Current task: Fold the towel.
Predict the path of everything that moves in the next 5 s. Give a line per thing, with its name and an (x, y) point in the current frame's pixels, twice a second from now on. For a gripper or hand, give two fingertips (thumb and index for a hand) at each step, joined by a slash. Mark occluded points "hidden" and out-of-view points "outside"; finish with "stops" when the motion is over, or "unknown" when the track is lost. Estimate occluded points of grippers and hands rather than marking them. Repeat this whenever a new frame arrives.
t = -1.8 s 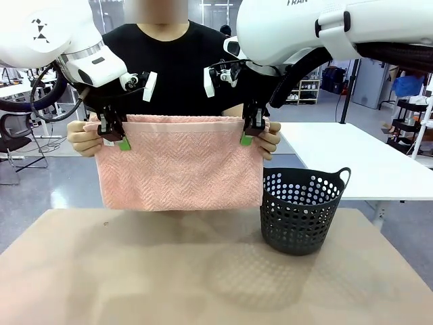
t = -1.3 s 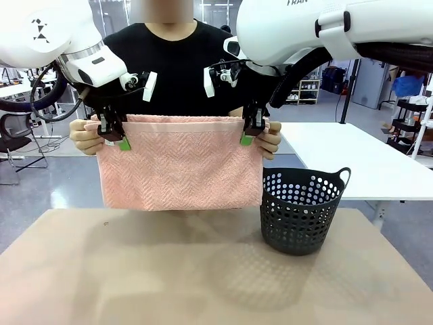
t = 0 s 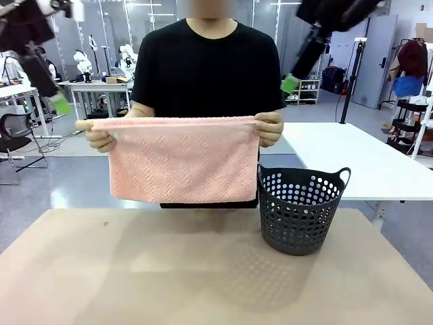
pink towel: (183, 160) (176, 206) (175, 239) (184, 238) (202, 237) (210, 237) (210, 243) (206, 257) (202, 271) (200, 279) (200, 279)
hand on the left: (78, 124)/(97, 127) (97, 196)/(98, 202) (124, 237)/(104, 243) (153, 215)/(138, 219) (204, 204)/(196, 211) (232, 212)/(227, 219) (212, 202)/(211, 210) (177, 205)/(173, 212) (141, 208)/(135, 215) (123, 210)/(115, 216) (133, 209)/(125, 218)
hand on the right: (260, 116)/(255, 118) (235, 176)/(238, 187) (230, 228)/(245, 240) (232, 223)/(241, 228) (237, 220)/(241, 227) (234, 214)/(241, 224) (229, 211)/(242, 225) (233, 216)/(238, 227) (237, 222)/(235, 229) (244, 213)/(241, 218) (255, 183)/(260, 189)
robot's left gripper: (67, 112)/(62, 95) (17, 105)/outside stops
robot's right gripper: (295, 70)/(285, 90) (346, 85)/(321, 98) stops

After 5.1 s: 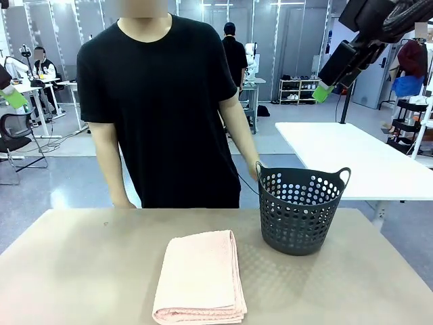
black perforated basket: (300, 209) (301, 209) (310, 170) (322, 138) (336, 128) (340, 131) stops
hand on the left: (135, 209)/(127, 218) (165, 209)/(159, 218) (205, 203)/(199, 210) (238, 198)/(230, 201) (258, 194)/(248, 197) (259, 192)/(250, 196) (265, 192)/(256, 197) (271, 192)/(263, 198) (264, 190)/(256, 196) (239, 194)/(231, 200) (229, 194)/(221, 199)
hand on the right: (258, 177)/(264, 183) (275, 173)/(272, 173) (291, 144)/(288, 147) (304, 120)/(302, 129) (313, 114)/(313, 131) (322, 114)/(318, 132) outside outside outside outside outside
robot's left gripper: (19, 106)/(1, 95) (19, 106)/(1, 95) (19, 106)/(1, 95) (19, 106)/(1, 96) (45, 137)/(28, 132) (101, 180)/(82, 184) (139, 219)/(120, 231) (158, 243)/(140, 257) (167, 256)/(151, 273) (175, 256)/(160, 276) (181, 260)/(168, 279)

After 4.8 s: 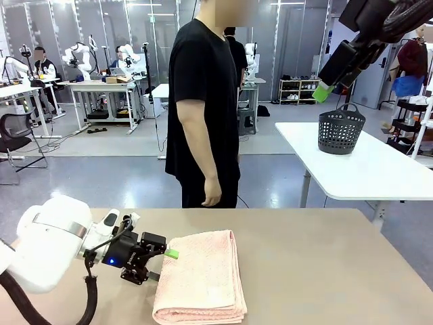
pink towel: (200, 279) (204, 278) (208, 278) (208, 278) (208, 278) (164, 278) (109, 278) (65, 270) (55, 268) stops
hand on the left: (219, 200)/(209, 206) (246, 184)/(238, 190) (255, 179)/(248, 185) (255, 179)/(248, 185) (252, 182)/(245, 187) (251, 182)/(243, 187) (249, 182)/(241, 187) (258, 177)/(250, 182) (256, 177)/(248, 182) (251, 175)/(244, 181) (252, 174)/(244, 180)
hand on the right: outside (255, 156)/(258, 159) outside outside outside outside (262, 151)/(265, 155) outside outside outside outside
robot's left gripper: (177, 258)/(163, 278) (184, 273)/(183, 274) (185, 272)/(185, 273) (186, 269)/(184, 272) (185, 269)/(184, 272) (161, 272)/(160, 275) (88, 272)/(87, 275) (39, 262)/(37, 265) (30, 250)/(17, 263) (16, 238)/outside (13, 233)/outside

